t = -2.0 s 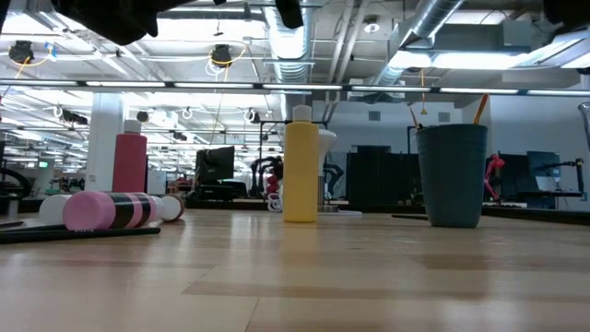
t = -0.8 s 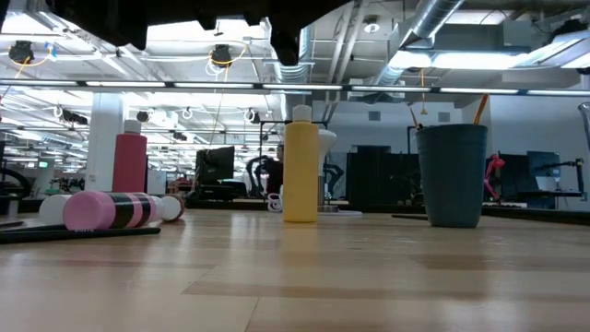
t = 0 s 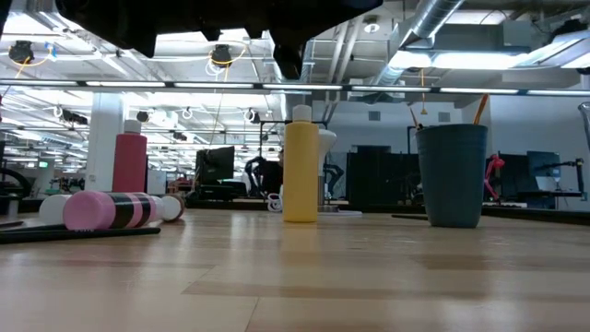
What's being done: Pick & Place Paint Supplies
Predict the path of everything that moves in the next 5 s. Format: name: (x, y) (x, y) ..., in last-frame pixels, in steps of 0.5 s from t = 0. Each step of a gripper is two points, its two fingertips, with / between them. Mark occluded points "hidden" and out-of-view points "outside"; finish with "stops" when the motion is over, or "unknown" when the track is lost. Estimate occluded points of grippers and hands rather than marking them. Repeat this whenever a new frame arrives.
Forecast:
blue paint bottle: (360, 0) (360, 0) (360, 1) (360, 1) (360, 1) (359, 2) (391, 5) (473, 12) (538, 17) hidden hidden

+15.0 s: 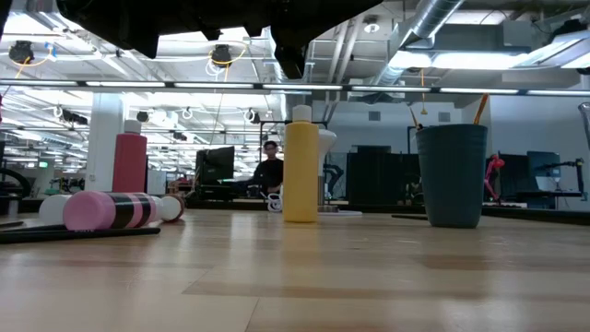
brown paint bottle with white cap: (171, 207) (171, 207) (171, 207) (171, 207) (171, 207) (171, 207) (171, 207) (171, 207) (171, 207) (175, 208) (194, 208)
robot's left gripper: outside outside outside outside outside (126, 10)/outside (182, 71)/(184, 60) (187, 115)/(184, 114) (178, 147)/(170, 151) (167, 188)/(153, 194) (187, 188)/(172, 195)

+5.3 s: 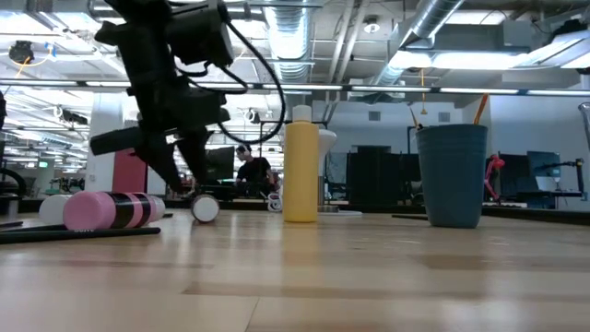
brown paint bottle with white cap: (205, 208) (197, 208) (191, 207) (190, 207) (194, 207) (194, 207) (194, 207) (193, 207) (188, 207) (199, 181) (240, 33)
robot's left gripper: (197, 185)/(182, 193) (207, 185)/(194, 194) (223, 158)/(218, 167) (227, 75)/(228, 77) (236, 136)/(220, 143) (204, 173)/(180, 180) (201, 193)/(173, 201) (204, 202)/(175, 210) (192, 216)/(170, 221) (198, 190)/(189, 192) (248, 51)/(241, 41)

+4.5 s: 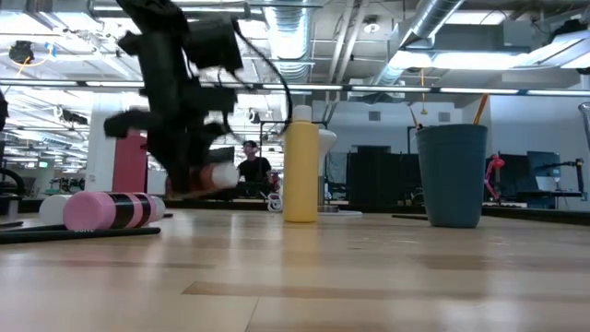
brown paint bottle with white cap: (199, 181) (240, 33) hidden hidden (297, 4) (293, 6) stops
robot's left gripper: (198, 190)/(189, 192) (248, 51)/(241, 41) outside outside outside outside outside (315, 1)/outside (316, 3)/outside (316, 1)/outside (314, 8)/outside
robot's right gripper: outside outside outside outside outside outside outside outside outside outside outside/(311, 28)

